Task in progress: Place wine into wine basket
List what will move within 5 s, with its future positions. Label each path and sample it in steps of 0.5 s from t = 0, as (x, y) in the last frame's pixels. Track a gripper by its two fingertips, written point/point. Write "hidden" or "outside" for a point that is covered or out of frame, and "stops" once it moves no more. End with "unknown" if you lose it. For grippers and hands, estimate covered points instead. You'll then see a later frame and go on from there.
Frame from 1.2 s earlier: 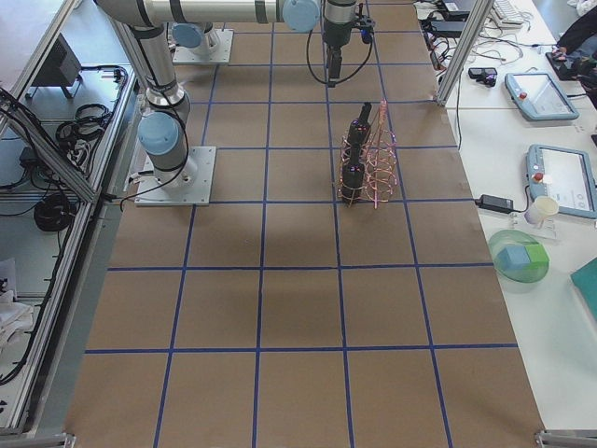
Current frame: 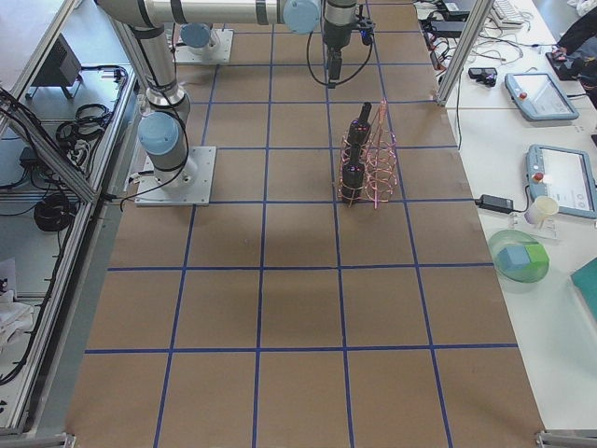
robot's right gripper: (330, 69)/(331, 87) (333, 68)/(335, 86) (333, 68)/(335, 86) (333, 67)/(335, 85) (332, 61)/(333, 80) stops

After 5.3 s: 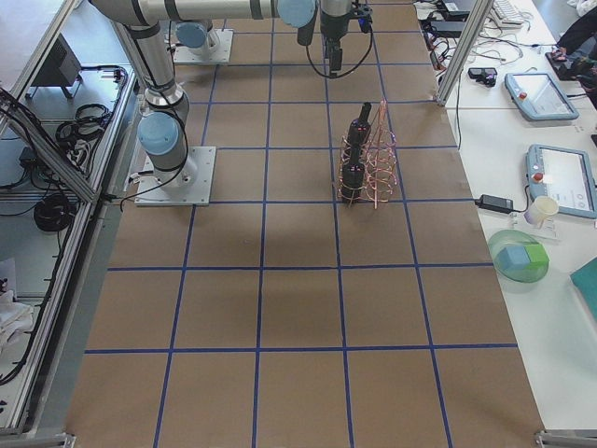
dark wine bottle: (308, 21) (301, 34) (294, 46) (289, 53) (286, 55) (283, 56) stops
robot's left gripper: outside (296, 12)/(300, 17) (292, 24)/(297, 28) (288, 27)/(293, 31) (286, 30)/(291, 34) (285, 31)/(290, 35) (283, 31)/(289, 36) (282, 30)/(289, 36) (288, 22)/(297, 29) outside outside

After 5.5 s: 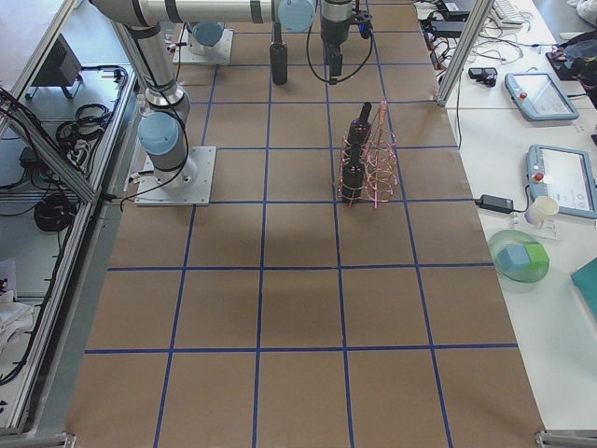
robot's right gripper: (328, 66)/(332, 84) (323, 57)/(327, 75) (310, 30)/(314, 46) (300, 11)/(302, 27) (295, 8)/(294, 22) (291, 14)/(289, 28) (287, 24)/(284, 37) (285, 26)/(281, 39) (285, 27)/(281, 38) stops

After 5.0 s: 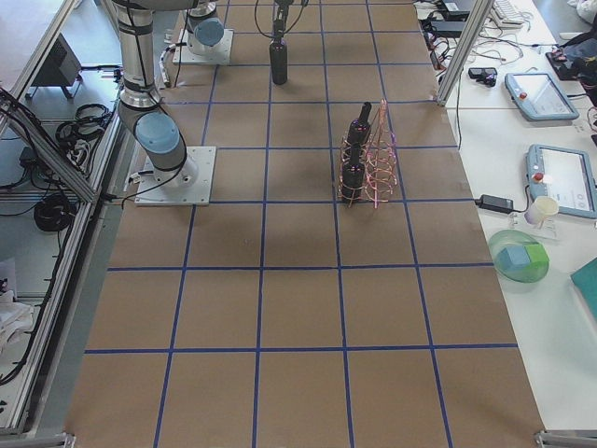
dark wine bottle: (279, 58) (279, 58) (279, 58) (278, 56) (286, 57) (297, 60) (309, 66) (326, 87) (343, 107) (358, 126) (363, 132)
robot's right gripper: (282, 30)/(280, 37) (281, 29)/(278, 36) (281, 27)/(277, 38) (277, 32)/(275, 37) (279, 31)/(278, 36) (294, 32)/(293, 38) (316, 47)/(317, 53) (334, 72)/(336, 79) (342, 90)/(346, 97) (358, 100)/(362, 107) (363, 106)/(367, 113)

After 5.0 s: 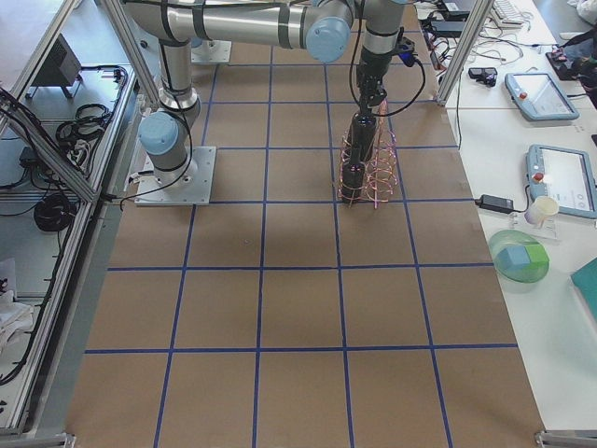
dark wine bottle: (363, 132) (360, 135) (359, 139) (360, 144) (360, 148) (359, 152) stops
robot's right gripper: (363, 106)/(367, 113) (361, 110)/(365, 117) (361, 114)/(365, 121) (362, 117)/(366, 125) (363, 122)/(367, 129) (362, 124)/(366, 131) (361, 128)/(365, 135) (359, 128)/(364, 136) (355, 107)/(367, 125) (349, 72)/(358, 91) (337, 47)/(340, 64)

